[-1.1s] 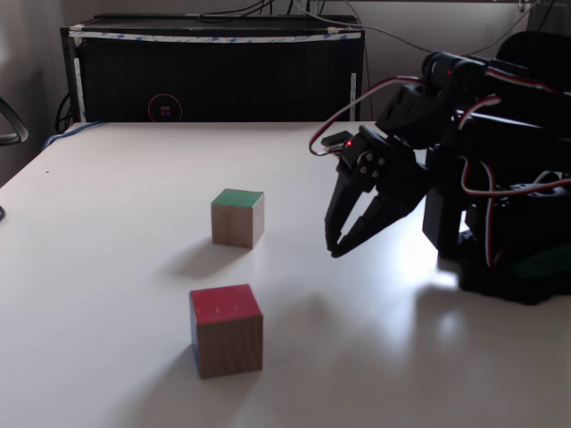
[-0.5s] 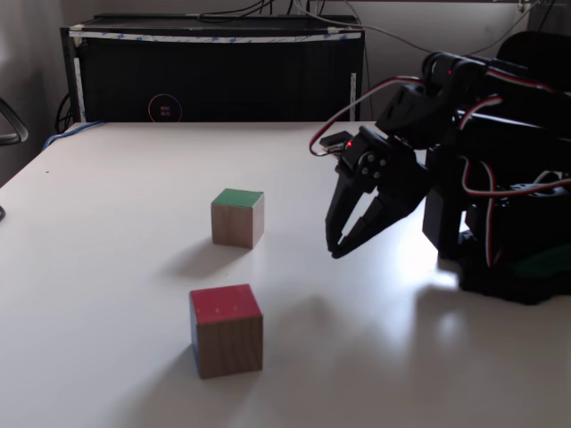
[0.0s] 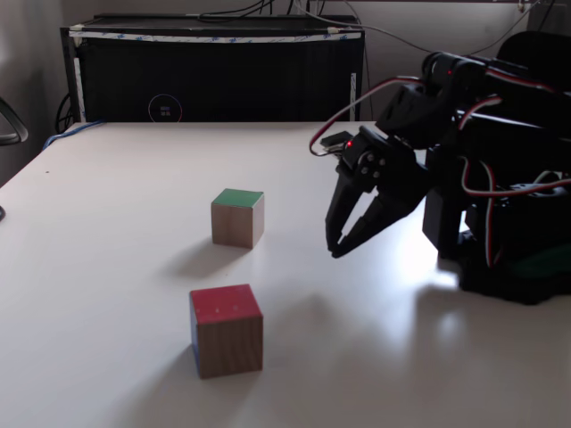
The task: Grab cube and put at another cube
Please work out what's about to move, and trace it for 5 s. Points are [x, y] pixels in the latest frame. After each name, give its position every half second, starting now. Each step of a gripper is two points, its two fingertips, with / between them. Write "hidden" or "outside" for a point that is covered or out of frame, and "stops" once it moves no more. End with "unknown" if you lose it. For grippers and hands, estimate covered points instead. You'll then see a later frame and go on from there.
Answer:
green-topped wooden cube: [237, 218] [237, 218] [237, 218] [237, 218] [237, 218] [236, 218] [235, 218] [234, 217] [238, 205] [258, 183] [292, 180]
gripper: [335, 255]/[335, 255] [331, 251]/[331, 251] [300, 182]/[276, 164] [291, 166]/[237, 142] [272, 181]/[213, 173] [259, 192]/[197, 184] [255, 210]/[196, 204] [257, 222]/[206, 215] [256, 221]/[221, 217] [276, 182]/[233, 175] [319, 192]/[268, 187]

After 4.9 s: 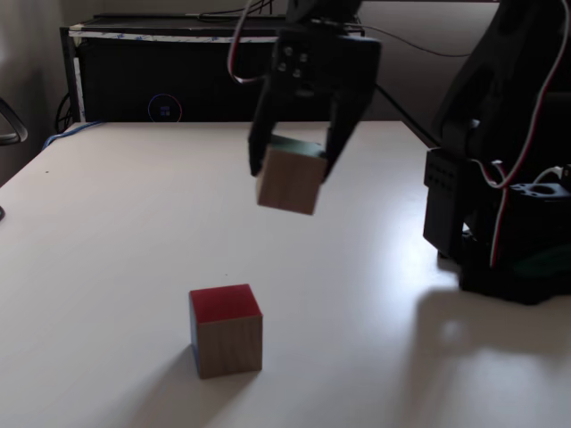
green-topped wooden cube: [291, 174] [297, 203] [260, 234] [240, 245] [225, 255] [227, 256] [223, 263] stops
gripper: [313, 186]/[263, 180] [322, 214]/[267, 212] [288, 245]/[230, 244] [264, 262]/[205, 262] [255, 264]/[197, 263] [259, 259]/[184, 259] [274, 239]/[174, 241] [263, 45]/[218, 7] [289, 116]/[289, 116] [304, 173]/[304, 173] [323, 242]/[323, 242]

